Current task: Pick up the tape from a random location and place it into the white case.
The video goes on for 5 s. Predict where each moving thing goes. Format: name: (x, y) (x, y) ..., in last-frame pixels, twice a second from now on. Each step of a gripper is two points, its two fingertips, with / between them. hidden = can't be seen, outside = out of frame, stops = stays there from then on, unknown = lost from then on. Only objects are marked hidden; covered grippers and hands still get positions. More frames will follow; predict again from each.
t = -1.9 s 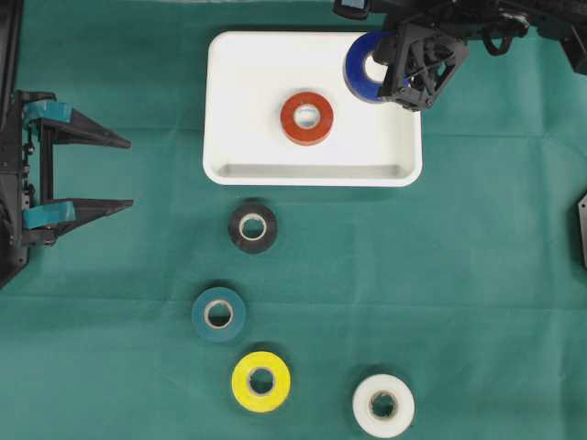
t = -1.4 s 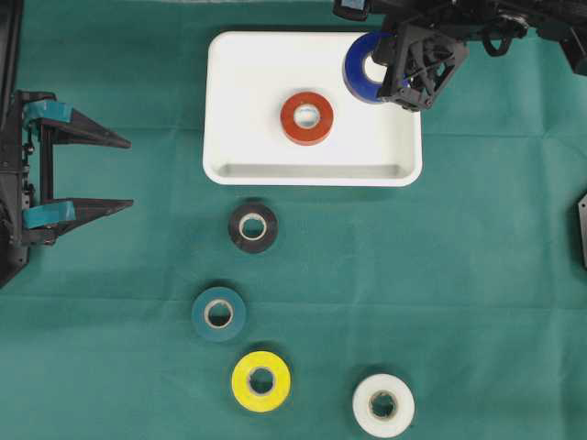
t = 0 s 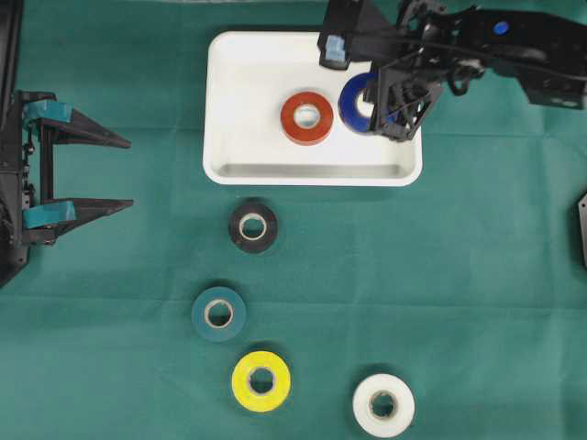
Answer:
blue tape roll: (368, 104) (360, 126) (362, 122) (362, 128) (362, 128) (362, 128) hidden hidden hidden (362, 128) (362, 128)
right gripper: (369, 74)/(365, 96) (360, 100)/(355, 120) (361, 96)/(357, 116) (365, 80)/(355, 127) (369, 57)/(359, 114) (368, 59)/(359, 119) (348, 108)/(343, 173) (363, 145)/(362, 210) (411, 156)/(412, 219) (459, 168)/(461, 227) (477, 170)/(479, 228)

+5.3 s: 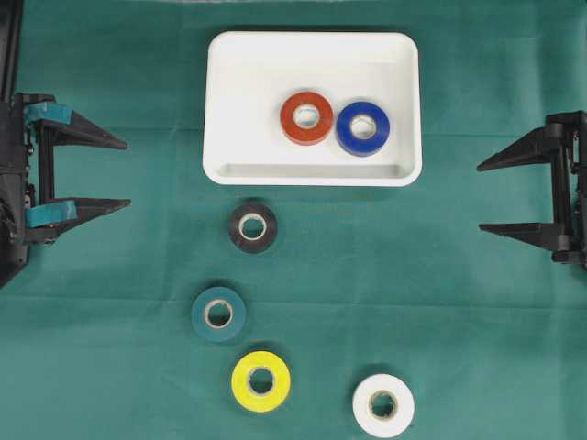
left gripper: (127, 147)/(130, 202) (126, 218)/(112, 278) (142, 228)/(127, 287) (180, 242)/(166, 300) (224, 256)/(210, 313) (223, 258)/(208, 319) (237, 254)/(218, 326) (239, 256)/(220, 326) stops

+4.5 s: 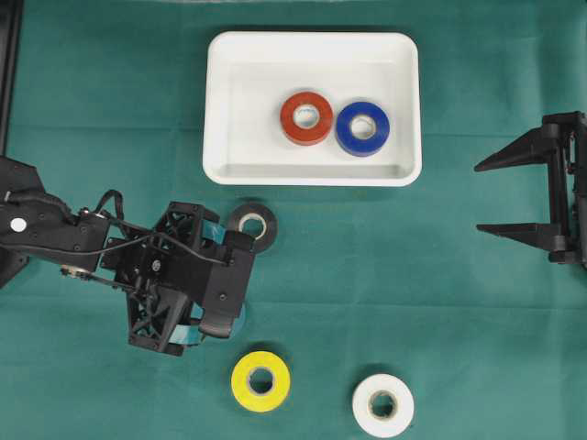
teal tape roll: (218, 314) (218, 314) (218, 314) (218, 314) (217, 315) (213, 316) (205, 313) (198, 311) (197, 303) (207, 286) (216, 269)
left gripper: (239, 258)/(220, 327) (240, 260)/(221, 324) (241, 261)/(223, 320) (239, 269)/(224, 316) (230, 291)/(223, 311) (226, 289)/(218, 310) (220, 283)/(211, 307) (214, 279)/(204, 304) (212, 270)/(203, 295) (217, 252)/(211, 278) (222, 235)/(219, 261)

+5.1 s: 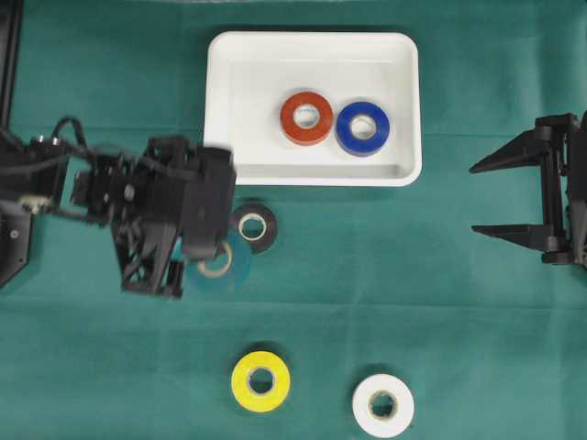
teal tape roll: (219, 260) (222, 173) (229, 130) (239, 111) (247, 90) (246, 93) (244, 95) (242, 104) (249, 127) (251, 123) (253, 123)
left gripper: (225, 226)/(222, 252) (225, 139)/(228, 163) (229, 95)/(236, 119) (237, 77)/(246, 100) (244, 57)/(253, 80) (242, 60)/(251, 83) (241, 62)/(250, 85) (240, 73)/(249, 95) (246, 99)/(254, 118) (248, 95)/(256, 116) (243, 90)/(258, 126)

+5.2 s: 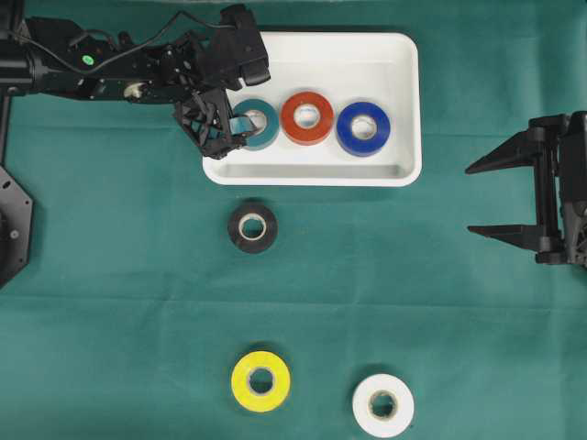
left gripper: (240, 87)/(259, 130) (235, 60)/(255, 109) (235, 57)/(256, 106) (256, 104)/(263, 170) (256, 143)/(258, 208) (217, 154)/(214, 216) (158, 161)/(154, 225) (152, 175)/(146, 238) (160, 179)/(155, 243) (179, 185)/(173, 247) (185, 186)/(179, 247)
right gripper: (465, 171)/(468, 228) (464, 170)/(467, 227) (464, 170)/(467, 227) (464, 170)/(467, 227) (465, 168)/(468, 226) (467, 164)/(469, 222) (468, 156)/(470, 217) (465, 152)/(466, 213) (459, 153)/(460, 214) (449, 156)/(451, 217) (447, 158)/(449, 218)

